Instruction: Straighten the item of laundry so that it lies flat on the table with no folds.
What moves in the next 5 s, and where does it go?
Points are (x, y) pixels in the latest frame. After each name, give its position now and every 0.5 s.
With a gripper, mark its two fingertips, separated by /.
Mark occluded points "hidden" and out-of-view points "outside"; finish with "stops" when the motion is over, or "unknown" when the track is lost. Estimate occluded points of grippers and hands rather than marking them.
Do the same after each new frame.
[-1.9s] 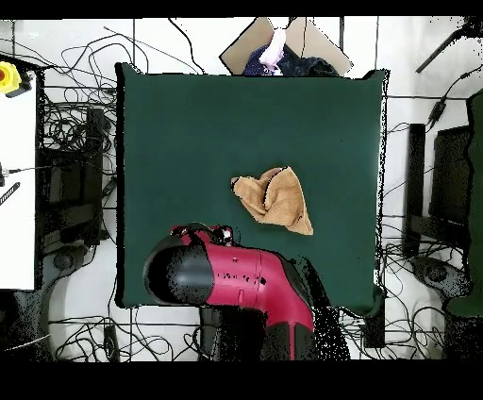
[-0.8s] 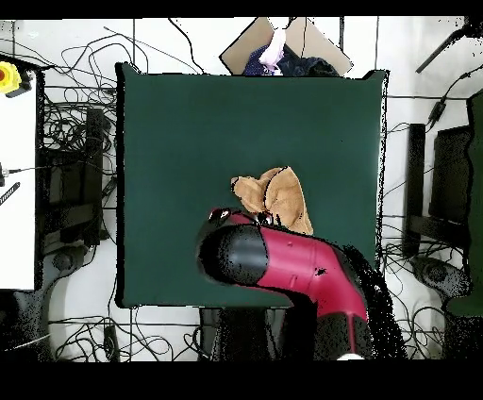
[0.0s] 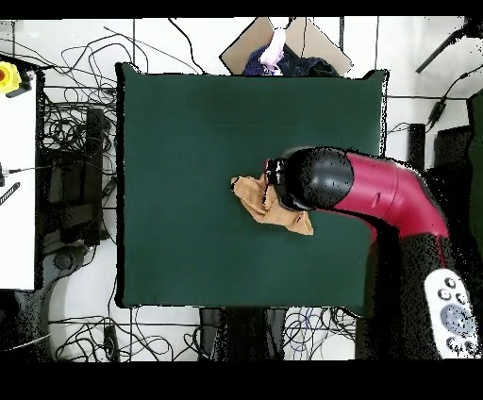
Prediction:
gripper: (283, 171)/(300, 170) (292, 146)/(307, 142) (279, 131)/(293, 124) (264, 132)/(277, 124) (251, 132)/(263, 124) (252, 137)/(264, 129) (273, 154)/(284, 147) (292, 180)/(303, 174) (290, 180)/(301, 172) (287, 185)/(298, 177) (280, 192)/(290, 184)

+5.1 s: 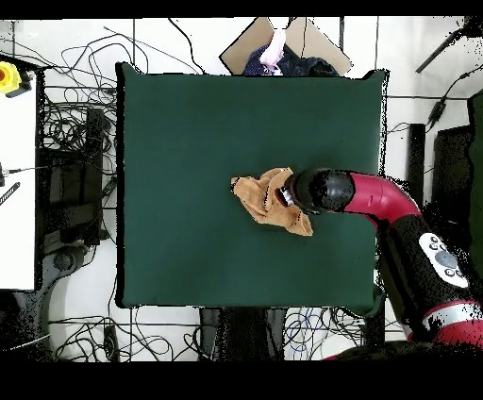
gripper: (277, 193)/(288, 186) (269, 198)/(279, 191) (271, 192)/(281, 185) (277, 193)/(287, 186) (281, 195)/(292, 187) (278, 195)/(288, 188) (271, 196)/(281, 188) (270, 194)/(281, 186) (276, 187)/(286, 180) (285, 176)/(296, 169) (285, 173)/(295, 166)

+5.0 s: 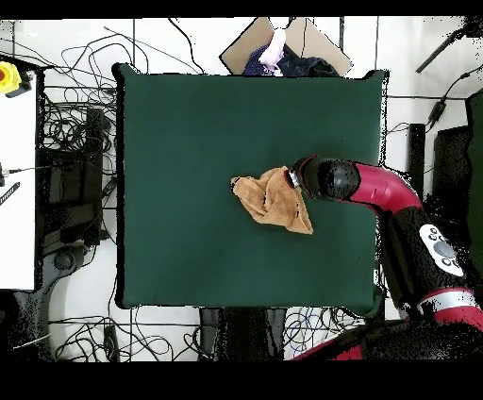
gripper: (285, 173)/(295, 166) (278, 178)/(288, 171) (276, 177)/(287, 170) (279, 171)/(279, 171) (279, 171)/(279, 171) (280, 176)/(280, 176) (286, 182)/(286, 182) (285, 183)/(285, 183) (272, 181)/(272, 181) (266, 191)/(266, 191) (270, 202)/(270, 202)

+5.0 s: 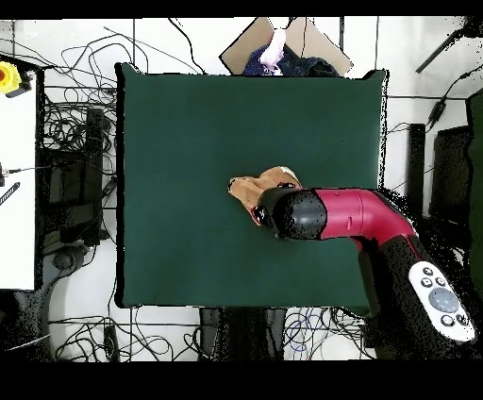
tan towel: (274, 202) (274, 202) (273, 203) (272, 203) (272, 204) (274, 205) (271, 215) (266, 228) (266, 231) (269, 239) (269, 252)
gripper: (270, 202)/(270, 202) (271, 204)/(271, 204) (269, 209)/(269, 209) (264, 227)/(264, 227) (273, 239)/(273, 239) (296, 250)/(296, 250) (282, 268)/(282, 268) (264, 296)/(264, 296) (272, 297)/(272, 297) (278, 311)/(278, 311) (277, 331)/(275, 326)

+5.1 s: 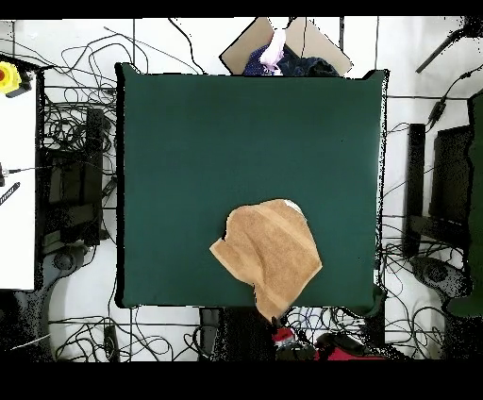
gripper: (277, 336)/(273, 326) (279, 342)/(275, 330) (286, 327)/(288, 314) (289, 300)/(300, 289) (274, 267)/(288, 259) (283, 235)/(297, 229) (263, 225)/(278, 226) (275, 235)/(286, 245) (298, 249)/(307, 260) (304, 258)/(314, 269) (300, 256)/(309, 267)

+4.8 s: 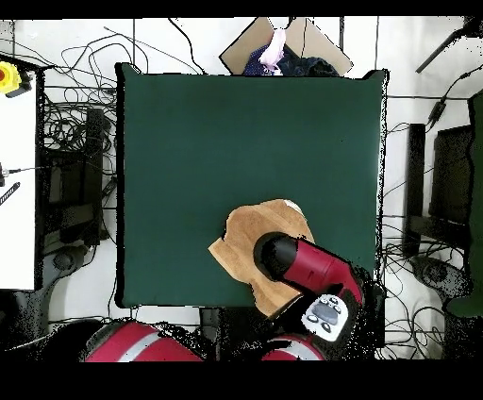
gripper: (302, 258)/(311, 269) (292, 248)/(301, 258) (286, 227)/(295, 237) (287, 217)/(296, 227) (293, 216)/(302, 226) (303, 217)/(311, 227) (309, 219)/(317, 230) (311, 218)/(319, 229) (309, 211)/(317, 221) (304, 204)/(312, 214) (293, 199)/(300, 210)

